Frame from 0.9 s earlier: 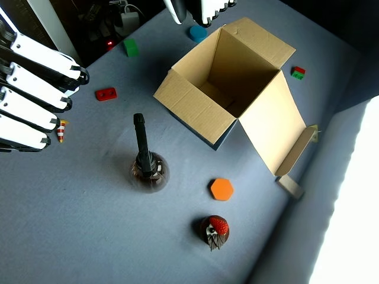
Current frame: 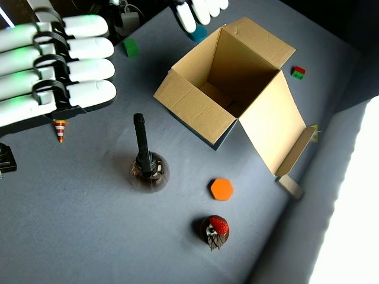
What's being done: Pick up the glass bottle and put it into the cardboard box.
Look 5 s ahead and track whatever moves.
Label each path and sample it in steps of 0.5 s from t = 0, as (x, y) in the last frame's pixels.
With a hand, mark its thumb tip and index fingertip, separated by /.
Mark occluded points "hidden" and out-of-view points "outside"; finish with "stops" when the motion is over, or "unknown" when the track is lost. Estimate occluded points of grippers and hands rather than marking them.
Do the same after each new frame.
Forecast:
brown glass spray bottle: (147, 161) (147, 161) (147, 161) (147, 161) (147, 161) (148, 161) hidden hidden hidden (159, 99) (194, 72)
left robot hand: (12, 89)/(107, 26) (58, 127)/(155, 98) (96, 139)/(188, 145) (120, 142)/(204, 159) (134, 146)/(212, 161) (137, 152)/(213, 159) (137, 153)/(198, 159) (139, 149)/(175, 160) (138, 139)/(165, 145) (134, 89)/(159, 75) (192, 24)/(219, 3)
right robot hand: (115, 2)/(191, 32) (94, 7)/(160, 34) (93, 23)/(151, 47) (98, 46)/(154, 68) (101, 59)/(155, 80) (108, 64)/(160, 85) (112, 67)/(163, 87) stops

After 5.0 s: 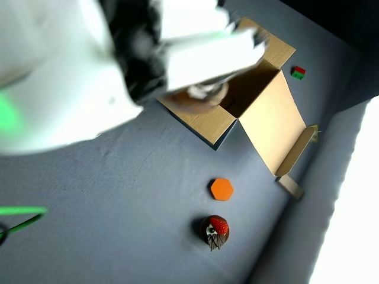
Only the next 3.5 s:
brown glass spray bottle: (194, 72) (227, 33) (226, 61) (222, 67) (214, 67) stops
left robot hand: (192, 24)/(219, 3) (228, 3)/(252, 0) (234, 33)/(256, 24) (232, 41)/(256, 30) (225, 39)/(272, 13) (211, 34)/(264, 9) (150, 44)/(215, 39) (114, 72)/(147, 90)
right robot hand: (114, 69)/(162, 89) (121, 72)/(165, 89) (120, 72)/(165, 89) (119, 72)/(165, 89) (119, 71)/(165, 88) (116, 65)/(164, 85) (88, 33)/(147, 58) (84, 15)/(133, 29)

